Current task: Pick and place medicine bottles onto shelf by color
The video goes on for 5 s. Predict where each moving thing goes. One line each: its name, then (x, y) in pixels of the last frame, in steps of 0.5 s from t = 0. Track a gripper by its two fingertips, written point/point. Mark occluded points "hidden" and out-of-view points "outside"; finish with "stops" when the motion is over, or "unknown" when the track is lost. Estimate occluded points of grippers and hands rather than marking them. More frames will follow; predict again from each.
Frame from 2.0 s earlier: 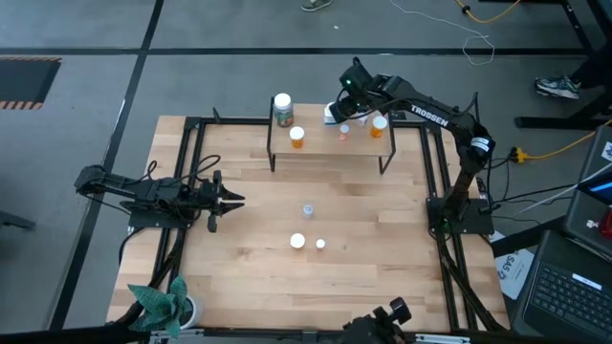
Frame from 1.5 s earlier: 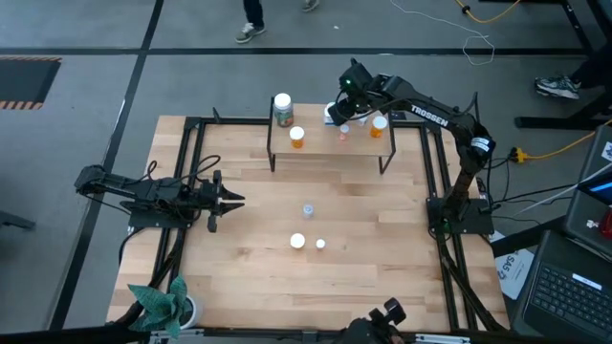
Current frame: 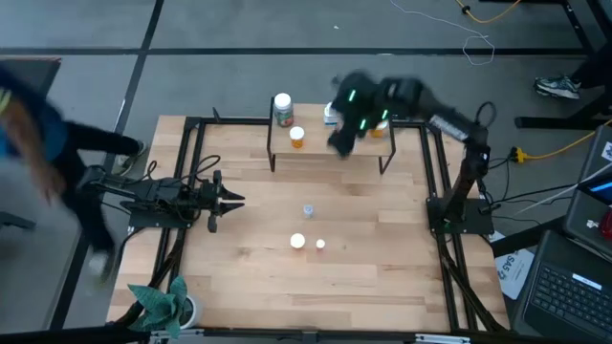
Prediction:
robot's right gripper: (329, 145)/(334, 139) (303, 256)/(303, 246) (315, 252)/(315, 242) (318, 251)/(318, 241) (317, 249)/(318, 240) (315, 250)/(315, 240) (319, 249)/(320, 239) (314, 253)/(314, 244) (316, 255)/(318, 238) stops

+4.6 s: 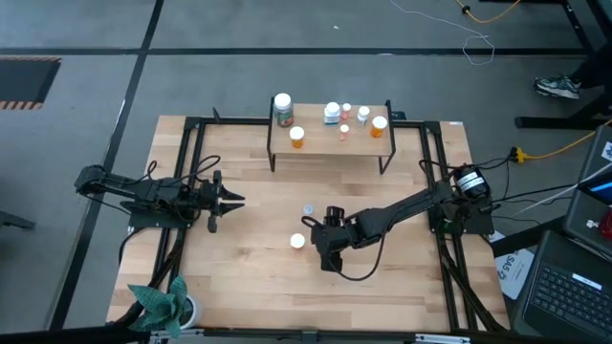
robot's right gripper: (318, 250)/(320, 233) (319, 252)/(320, 236) (319, 250)/(320, 241) (321, 227)/(323, 220) (338, 149)/(342, 142) (376, 126)/(383, 121) (357, 147)/(362, 143) (362, 145)/(367, 141) (370, 145)/(375, 142) stops

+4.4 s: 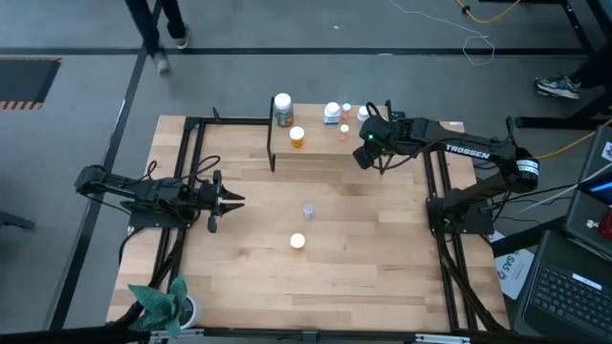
robot's left gripper: (245, 199)/(245, 204) (245, 199)/(245, 204) (245, 199)/(245, 204) (245, 199)/(245, 204) (245, 199)/(245, 204) (245, 199)/(245, 204) (245, 201)/(244, 206) (250, 209)/(250, 214) (257, 207)/(257, 211) stops
robot's right gripper: (369, 145)/(375, 141) (368, 145)/(374, 140) (368, 145)/(374, 140) (367, 145)/(376, 139) (362, 134)/(372, 127) (324, 151)/(329, 141) (324, 206)/(329, 193) (321, 218)/(327, 206) (308, 222)/(311, 209) (302, 215)/(306, 204) (305, 214)/(309, 202)

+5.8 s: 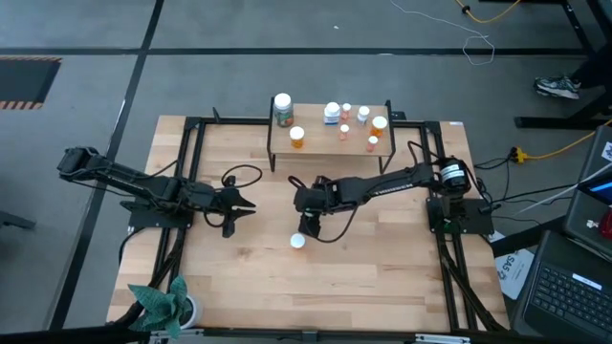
robot's right gripper: (301, 216)/(308, 199) (306, 218)/(312, 201) (306, 213)/(310, 201) (304, 211)/(308, 204) (316, 170)/(320, 162) (325, 136)/(331, 130) (321, 134)/(326, 128) (319, 135)/(329, 125) (301, 144)/(309, 132) (292, 233)/(292, 216) (288, 258)/(287, 242)

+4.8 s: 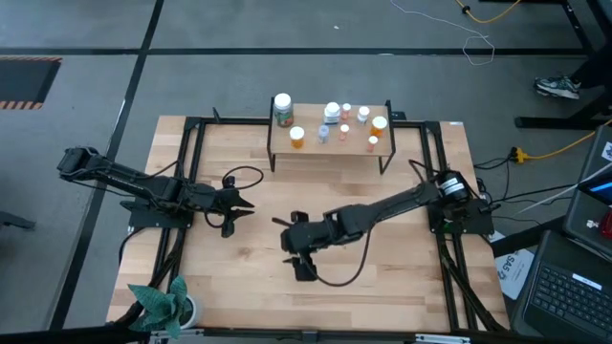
robot's right gripper: (284, 260)/(283, 244) (289, 256)/(288, 241) (290, 246)/(291, 231) (297, 249)/(295, 234) (295, 247)/(295, 232) (289, 246)/(290, 229) (289, 253)/(289, 232) (295, 251)/(294, 229) (297, 250)/(296, 229) (294, 249)/(294, 230) (295, 244)/(296, 232)

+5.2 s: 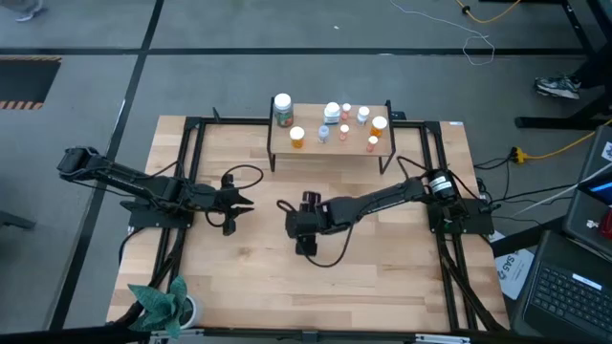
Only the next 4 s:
robot's left gripper: (254, 204)/(254, 209) (254, 204)/(254, 209) (253, 203)/(254, 207) (252, 203)/(253, 208) (252, 203)/(253, 208) (252, 203)/(253, 208) (252, 203)/(252, 208) (252, 203)/(252, 208) (250, 187)/(251, 192)
robot's right gripper: (297, 231)/(298, 219) (302, 180)/(305, 167) (298, 119)/(304, 107) (300, 116)/(306, 107) (300, 113)/(307, 104) (300, 114)/(307, 104) (299, 116)/(308, 102) (308, 101)/(320, 88) (346, 120)/(357, 103)

